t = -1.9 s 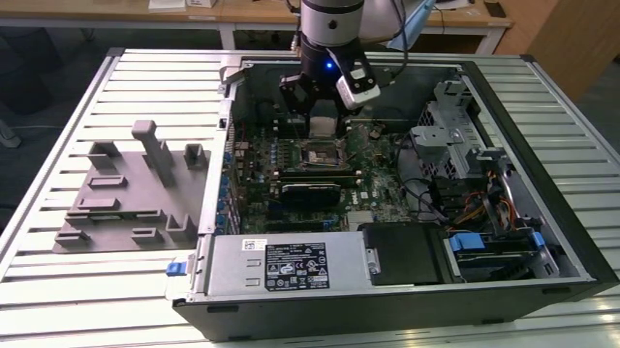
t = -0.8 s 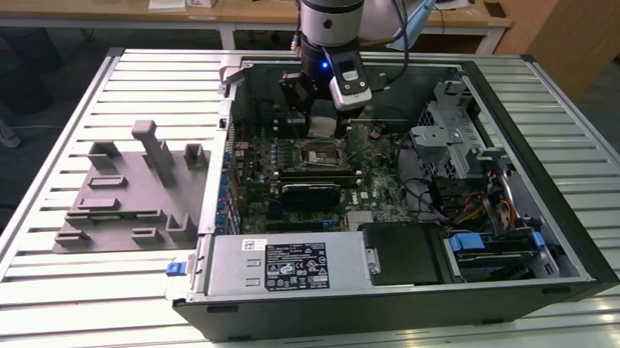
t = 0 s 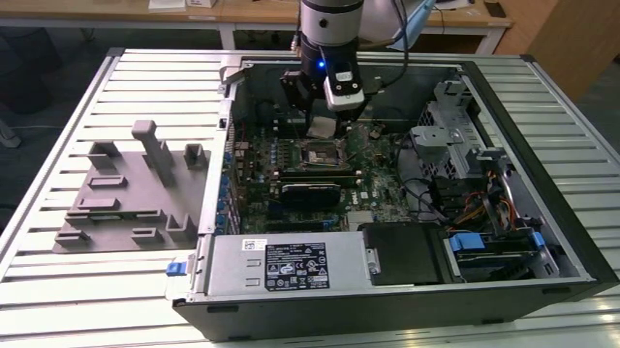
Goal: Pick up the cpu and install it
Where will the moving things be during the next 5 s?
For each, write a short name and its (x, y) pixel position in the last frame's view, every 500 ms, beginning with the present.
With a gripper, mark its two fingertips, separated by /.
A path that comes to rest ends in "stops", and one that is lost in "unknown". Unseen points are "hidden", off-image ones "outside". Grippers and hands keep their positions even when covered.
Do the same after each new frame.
gripper: (336, 132)/(311, 127) (336, 133)/(312, 126) (336, 134)/(313, 126) (336, 136)/(314, 125) (335, 137)/(314, 125) (335, 138)/(315, 125) (334, 139)/(316, 125) (333, 140)/(317, 125) (332, 141)/(318, 125) stops

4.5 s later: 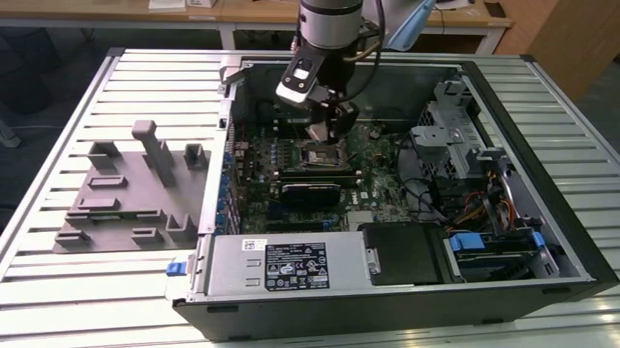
silver square CPU: (322, 130) (322, 132) (322, 133) (323, 134) (324, 135) (324, 137) (325, 138) (326, 140) (326, 142) stops
gripper: (331, 143)/(319, 126) (330, 144)/(320, 127) (329, 145)/(321, 128) (327, 147)/(322, 129) (326, 148)/(323, 130) (326, 148)/(323, 130) (328, 149)/(324, 131) (328, 152)/(325, 134) stops

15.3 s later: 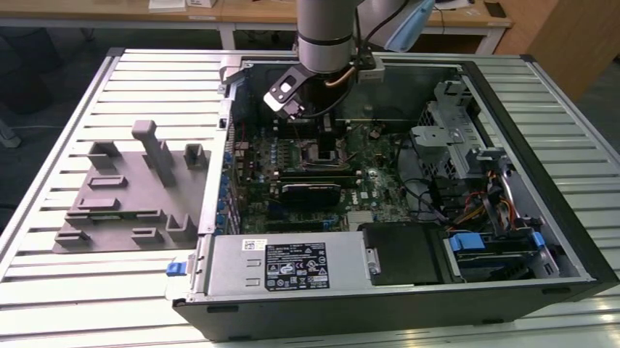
gripper: (324, 157)/(322, 138) (324, 157)/(322, 138) (324, 155)/(322, 142) (323, 151)/(323, 146) (323, 149)/(323, 148) stops

